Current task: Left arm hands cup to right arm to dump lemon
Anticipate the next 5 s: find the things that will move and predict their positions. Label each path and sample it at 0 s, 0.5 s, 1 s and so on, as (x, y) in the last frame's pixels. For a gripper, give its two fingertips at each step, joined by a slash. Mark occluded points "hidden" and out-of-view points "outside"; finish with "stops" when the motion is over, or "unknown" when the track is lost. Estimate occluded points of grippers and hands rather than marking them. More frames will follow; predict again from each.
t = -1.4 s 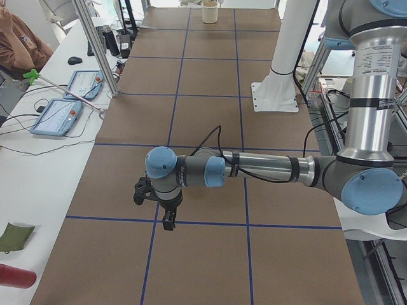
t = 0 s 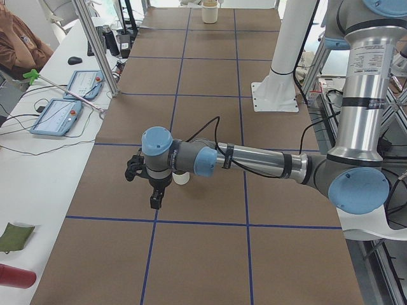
white cup with handle: (180, 175) (180, 175) (180, 175) (180, 175) (180, 175) (180, 175) (180, 173) (175, 161) (166, 137) (157, 112) (156, 98)
robot's left gripper: (159, 206)/(166, 185) (168, 189)/(172, 170) (177, 182)/(180, 165) (178, 184)/(180, 167) (177, 184)/(179, 167) (178, 183)/(179, 172) (179, 179)/(180, 174) (175, 165)/(175, 165) (161, 136)/(161, 136) (156, 106)/(156, 106) (164, 94)/(164, 94)
robot's right gripper: (210, 0)/outside (209, 1)/outside (209, 2)/outside (209, 2)/outside (209, 2)/outside (209, 2)/outside (208, 2)/outside (206, 1)/outside (202, 3)/outside (192, 14)/(190, 11) (182, 25)/(179, 21)

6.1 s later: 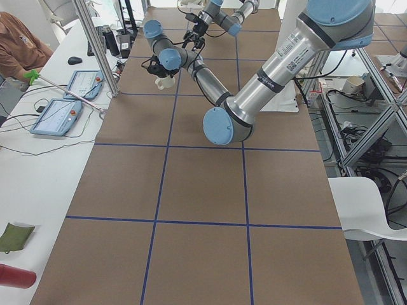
white cup with handle: (166, 80) (171, 73) (176, 65) (179, 63) (181, 63) (183, 62) (185, 61) (187, 60) stops
robot's left gripper: (172, 77)/(172, 77) (178, 66)/(177, 66) (183, 60)/(182, 60) (184, 60)/(184, 60) (186, 60)/(185, 60) (189, 60)/(188, 59) (191, 58)/(190, 58) (193, 56)/(192, 56) (195, 55)/(194, 55) stops
robot's right gripper: (191, 53)/(183, 48) (197, 59)/(188, 53) (198, 60)/(189, 54) (196, 59)/(187, 53) stops

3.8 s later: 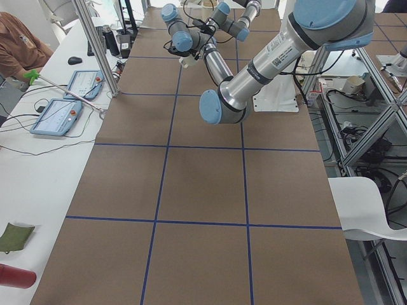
white cup with handle: (189, 59) (189, 58) (189, 58) (189, 57) (188, 55) (187, 53) (185, 37) (184, 19) (182, 7) hidden hidden
robot's left gripper: (194, 56)/(194, 56) (196, 54)/(195, 54) (196, 54)/(195, 54) (199, 53)/(195, 51) (203, 54)/(190, 49) (191, 56)/(178, 49) (182, 70)/(172, 59) (178, 82)/(169, 69) (176, 86)/(168, 74) stops
robot's right gripper: (195, 59)/(186, 52) (195, 59)/(186, 52) (195, 59)/(186, 53) (194, 59)/(186, 53) (195, 59)/(187, 53) (192, 54)/(185, 47) (182, 38)/(178, 30) (181, 19)/(179, 10) (194, 8)/(192, 0) outside outside

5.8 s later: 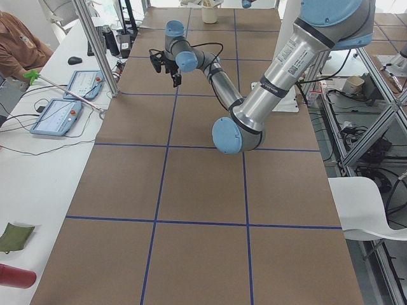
robot's right gripper: (213, 0)/(214, 3) outside/(214, 4) outside/(214, 3) outside/(214, 2) outside/(214, 1) outside/(215, 0) outside/(216, 1) outside outside outside outside

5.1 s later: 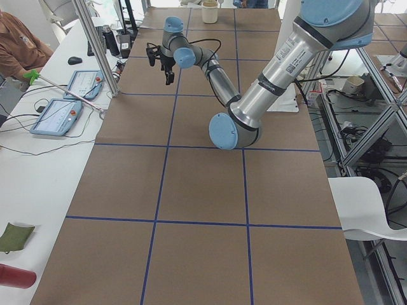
robot's right gripper: outside outside outside outside outside outside outside outside outside outside (171, 23)/(169, 16)

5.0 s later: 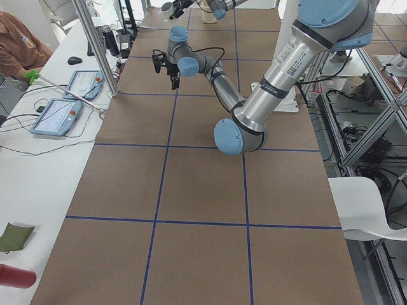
white cup with handle: (167, 11) hidden hidden hidden (180, 51) stops
robot's left gripper: (173, 89)/(169, 76) (176, 86)/(171, 73) (178, 78)/(174, 64) (181, 63)/(175, 49) (182, 57)/(177, 43) (181, 58)/(176, 46) (184, 58)/(181, 48) (184, 58)/(182, 51) (184, 58)/(182, 53) stops
robot's right gripper: (171, 21)/(169, 14) (178, 45)/(176, 36) (183, 54)/(180, 44) stops

